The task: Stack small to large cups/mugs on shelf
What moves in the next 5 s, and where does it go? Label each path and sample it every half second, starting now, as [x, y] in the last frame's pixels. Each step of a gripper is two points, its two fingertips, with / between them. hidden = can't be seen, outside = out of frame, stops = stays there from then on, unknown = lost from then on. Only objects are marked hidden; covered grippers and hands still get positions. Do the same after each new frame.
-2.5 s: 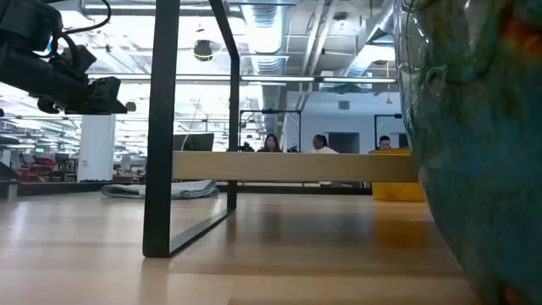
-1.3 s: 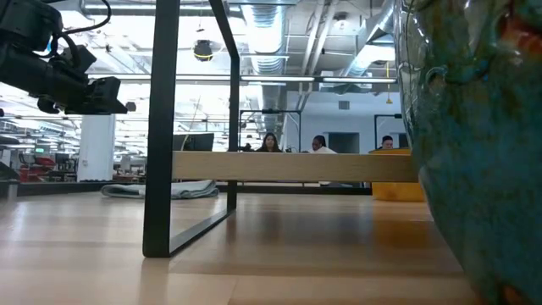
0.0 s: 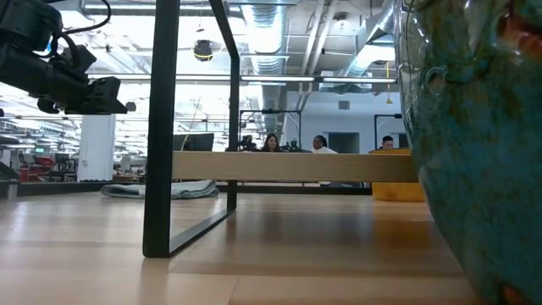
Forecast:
robot's left gripper: [112, 114]/[126, 113] [112, 113]/[126, 114] [112, 113]/[126, 114] [112, 114]/[126, 113] [121, 113]/[133, 109] [146, 61]/[147, 46] [164, 10]/outside outside outside outside outside
robot's right gripper: [407, 89]/[405, 102] [407, 89]/[405, 103] [407, 89]/[405, 102] [407, 89]/[405, 102] [407, 90]/[404, 102] [405, 89]/[405, 100] [404, 74]/[409, 86] [404, 78]/[409, 88] [403, 89]/[408, 98] [403, 93]/[408, 102] [403, 99]/[408, 107]

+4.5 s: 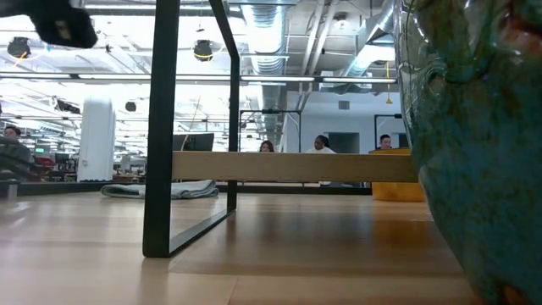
white plastic mug: hidden hidden hidden hidden hidden hidden hidden hidden [90, 124] [192, 35] [246, 0]
robot's left gripper: outside outside outside outside outside outside outside outside [71, 114]/[71, 114] [188, 45]/[188, 45] [246, 15]/[246, 15]
robot's right gripper: [403, 93]/[408, 102] [403, 99]/[408, 107] [403, 99]/[408, 107] [403, 98]/[408, 107] [403, 101]/[411, 109] stops

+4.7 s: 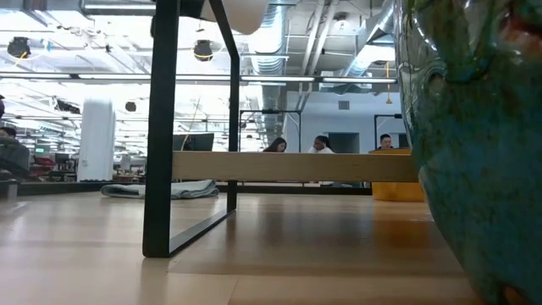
white plastic mug: [233, 0] [255, 0] [277, 0] [295, 6] [295, 33] [295, 61] [296, 74] [296, 77] [293, 78] [298, 81] [304, 86]
robot's left gripper: [216, 20]/[216, 20] [269, 8]/[269, 8] [284, 0]/[284, 0] [280, 15]/[280, 15] [279, 59]/[279, 59] [274, 90]/[274, 90] [265, 88]/[265, 88] [269, 103]/[269, 103] [266, 100]/[266, 100] [268, 107]/[268, 106] [269, 108]/[269, 104]
robot's right gripper: [404, 104]/[413, 111] [404, 103]/[413, 111] [404, 104]/[413, 112] [404, 109]/[413, 117] [404, 118]/[413, 126] stops

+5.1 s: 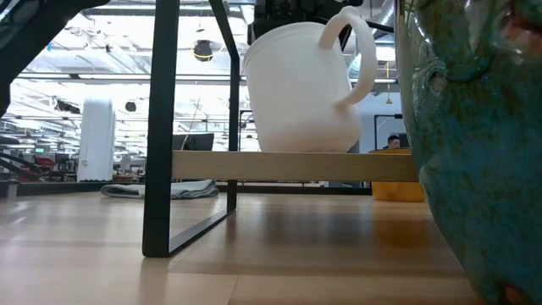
white plastic mug: [305, 86] [301, 89] [297, 91] [293, 94] stops
robot's left gripper: [270, 107]/[271, 103] [286, 107]/[286, 103] [287, 108]/[287, 101] [288, 100]/[288, 86] [277, 78]/[276, 64] outside outside outside outside [182, 25]/[183, 17] [180, 45]/[181, 39]
robot's right gripper: [404, 122]/[413, 129] [404, 122]/[413, 129] [404, 122]/[413, 129] [404, 122]/[413, 129] [404, 122]/[413, 129] [404, 121]/[413, 130] [402, 92]/[407, 104] [402, 91]/[407, 102] [404, 77]/[410, 95] [403, 86]/[419, 98] [386, 104]/[402, 110]

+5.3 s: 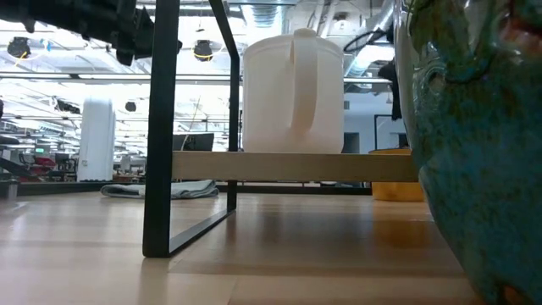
yellow ceramic mug: [401, 175] [401, 175] [401, 175] [401, 175] [399, 175] [396, 175] [398, 172] [396, 144] [400, 88] [406, 63] [408, 70]
robot's left gripper: [179, 51]/[181, 46] [178, 53]/[181, 48] [178, 53]/[181, 48] [178, 53]/[181, 49] [177, 59]/[179, 55] [176, 62]/[178, 58] [176, 62]/[178, 58] [176, 62]/[178, 57] [176, 63]/[178, 57] [172, 73]/[175, 68] [166, 86]/[168, 82]
robot's right gripper: [391, 123]/[409, 128] [388, 147]/[406, 153] [387, 150]/[403, 156] [387, 140]/[402, 146] [398, 162]/[412, 164] [398, 174]/[403, 175] [400, 166]/[402, 166] [399, 140]/[400, 141] [396, 81]/[396, 82] [399, 60]/[398, 62] [395, 80]/[394, 82]

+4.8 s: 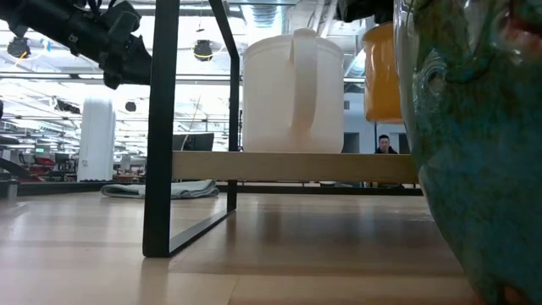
yellow ceramic mug: [406, 74] [412, 64] [416, 62] [430, 82] [433, 86] [436, 90] [439, 93] [440, 94] stops
robot's right gripper: [393, 80]/[392, 82] [397, 78]/[396, 80] [400, 76]/[399, 79] [419, 92]/[417, 95] [419, 99]/[417, 102] [421, 104]/[419, 107] [427, 113]/[424, 117] [427, 113]/[423, 118] [426, 114]/[423, 119] [424, 103]/[417, 115] [426, 98]/[418, 111]

